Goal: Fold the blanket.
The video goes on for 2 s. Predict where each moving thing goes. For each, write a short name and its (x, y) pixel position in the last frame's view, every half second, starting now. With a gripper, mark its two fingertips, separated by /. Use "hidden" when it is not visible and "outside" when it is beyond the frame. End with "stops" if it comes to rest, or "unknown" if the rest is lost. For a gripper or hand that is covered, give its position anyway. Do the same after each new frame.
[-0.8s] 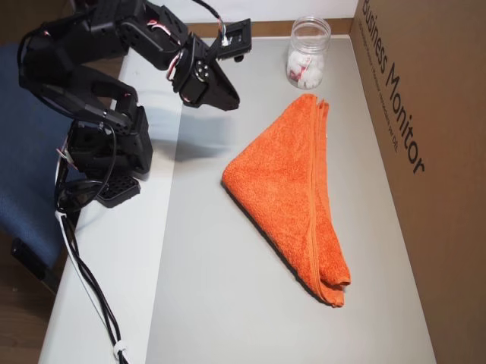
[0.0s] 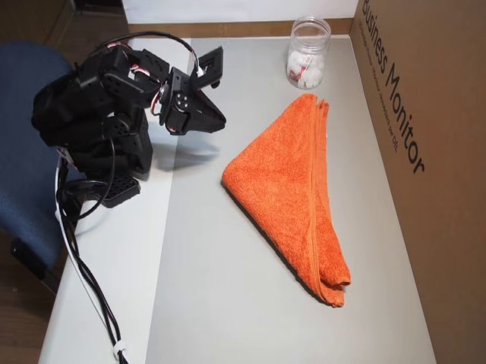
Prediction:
black robot gripper: (226, 123)/(222, 127) (222, 146)/(219, 149) (209, 158)/(205, 160) (195, 167)/(191, 168) (195, 167)/(191, 168)

